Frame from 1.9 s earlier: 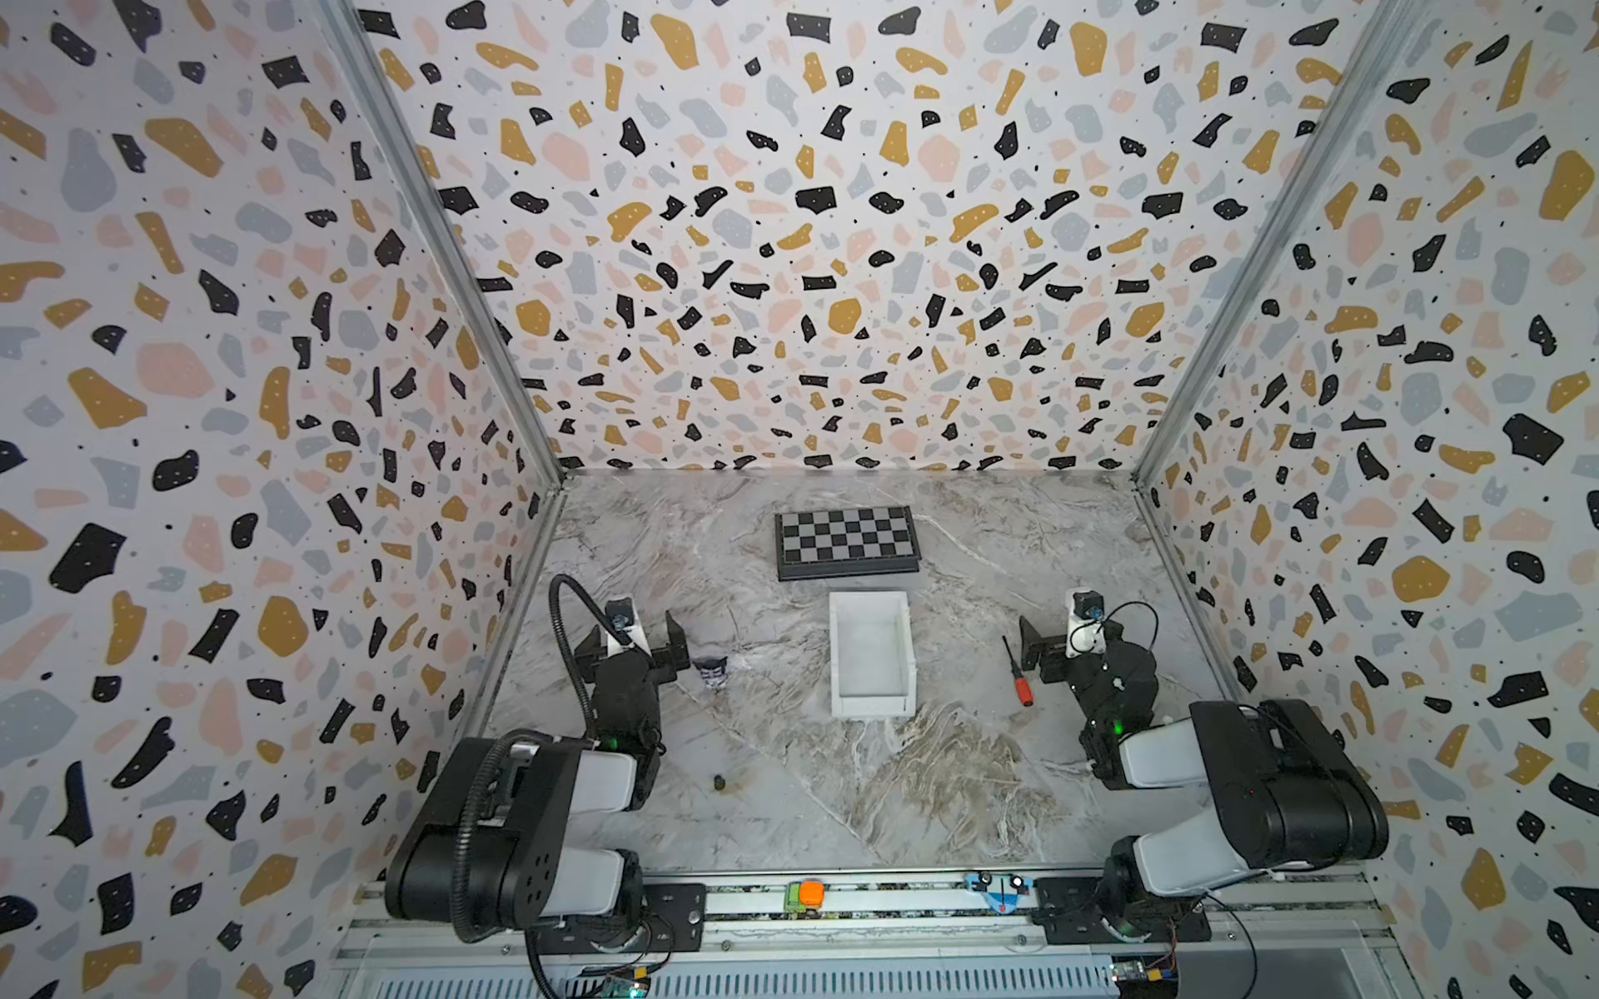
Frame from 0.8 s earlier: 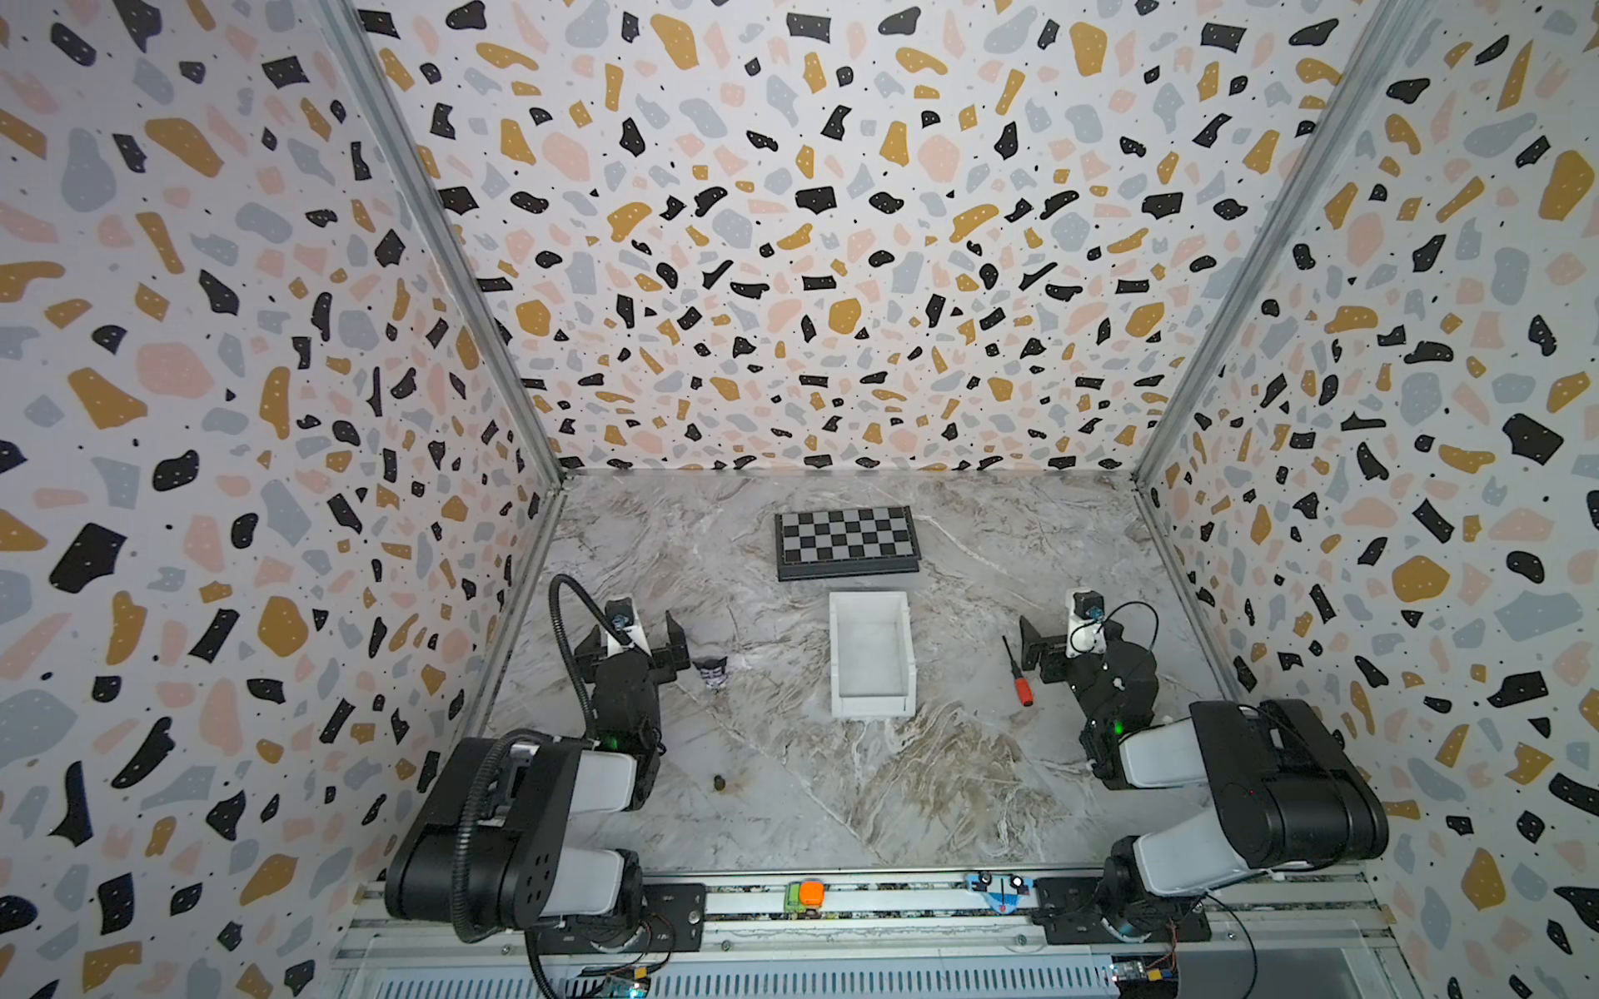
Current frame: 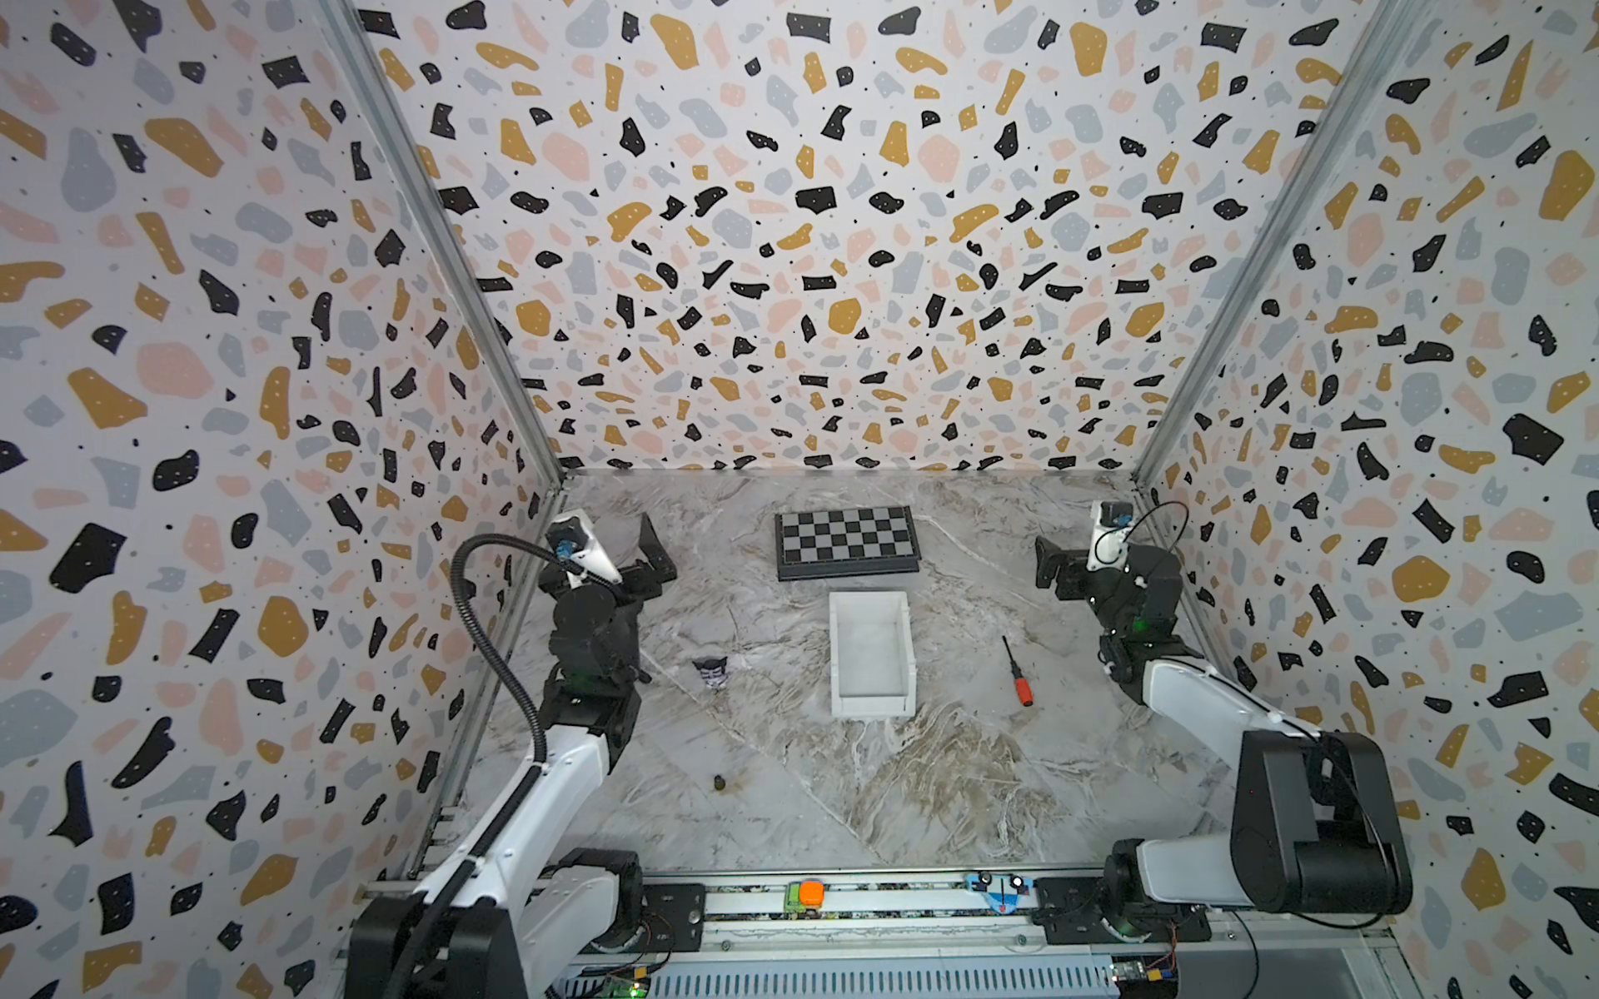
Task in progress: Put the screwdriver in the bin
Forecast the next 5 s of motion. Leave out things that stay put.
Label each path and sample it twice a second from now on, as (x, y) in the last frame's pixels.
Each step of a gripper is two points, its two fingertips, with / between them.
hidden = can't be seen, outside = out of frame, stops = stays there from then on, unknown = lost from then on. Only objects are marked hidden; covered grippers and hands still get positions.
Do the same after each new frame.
screwdriver with orange handle: (1017, 672) (1017, 672) (1017, 672) (1017, 672) (1017, 672) (1017, 672) (1017, 672) (1015, 665) (977, 603) (878, 614) (862, 648)
robot's left gripper: (576, 537)/(647, 519) (661, 522)/(718, 501) (723, 546)/(780, 533) (721, 555)/(778, 542) (714, 562)/(771, 548) (710, 564)/(768, 549) (708, 564)/(766, 549) (694, 562)/(754, 547) (661, 560)/(723, 540) (640, 566)/(702, 544) (639, 571)/(701, 549)
robot's right gripper: (1042, 539)/(1100, 537) (1012, 570)/(1066, 565) (998, 634)/(1045, 631) (992, 659)/(1044, 658) (994, 669)/(1044, 671) (1003, 681)/(1033, 682) (1011, 684)/(1025, 685) (1012, 683)/(1022, 684) (976, 613)/(986, 612) (876, 622)/(885, 618) (867, 662)/(877, 658)

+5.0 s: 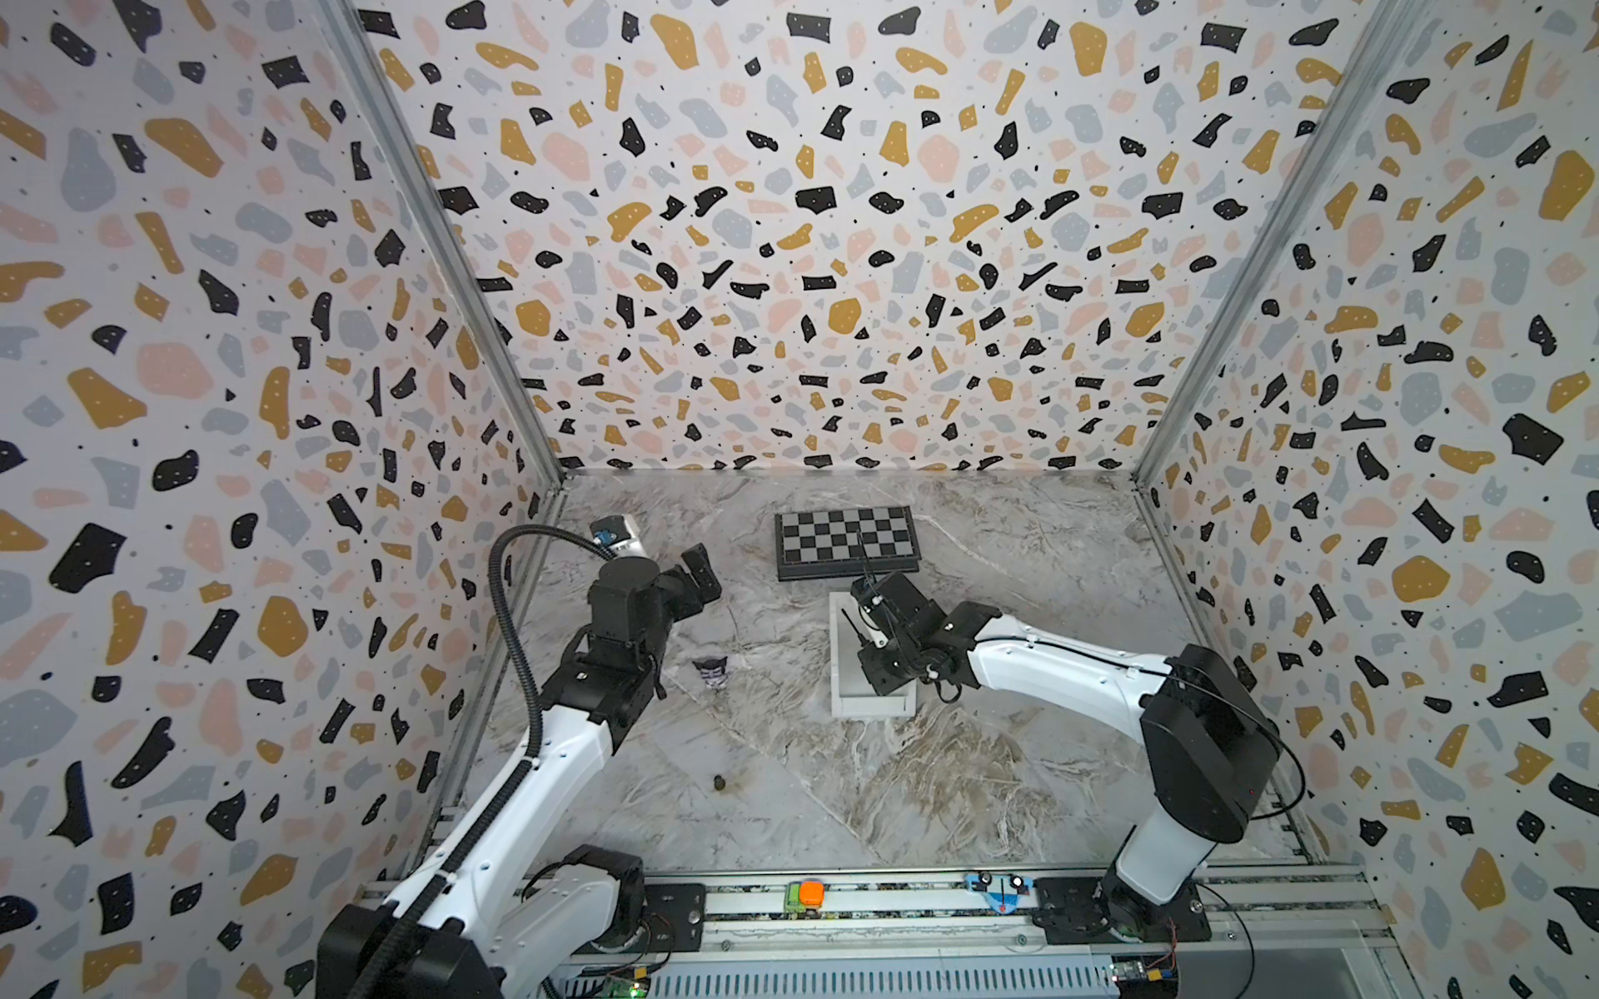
robot's left gripper: (639, 571)/(701, 548) (640, 573)/(701, 551) (640, 575)/(701, 553) (639, 580)/(701, 557) (638, 579)/(699, 556) (638, 580)/(699, 556) (626, 580)/(689, 557) (614, 578)/(677, 556) (610, 566)/(675, 548) (560, 578)/(633, 555) (571, 618)/(642, 601)
robot's right gripper: (867, 661)/(877, 656) (866, 675)/(875, 670) (861, 670)/(870, 666) (858, 670)/(870, 665) (857, 670)/(871, 664) (849, 641)/(863, 635) (887, 584)/(903, 580) (961, 557)/(982, 555) (992, 559)/(1027, 560) (1006, 563)/(1065, 565) (1024, 572)/(1083, 576)

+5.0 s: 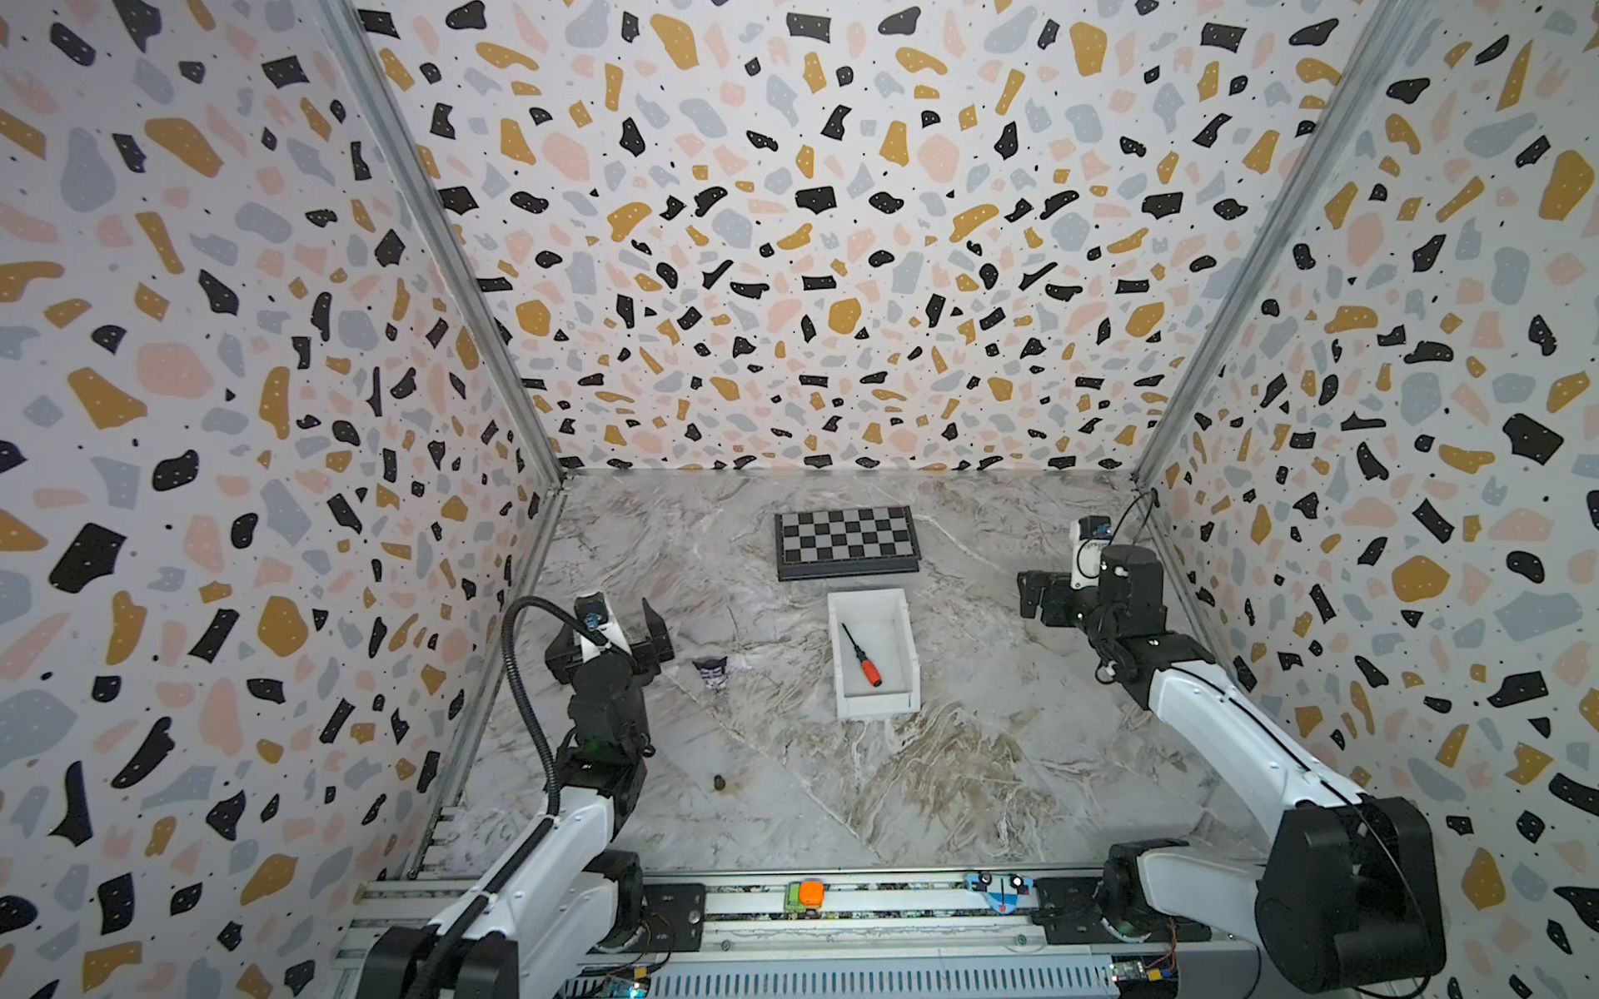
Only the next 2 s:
robot's left gripper: (571, 618)/(642, 601) (586, 629)/(653, 613) (599, 628)/(664, 616) stops
robot's right gripper: (1024, 572)/(1083, 576) (1050, 619)/(1112, 624) stops

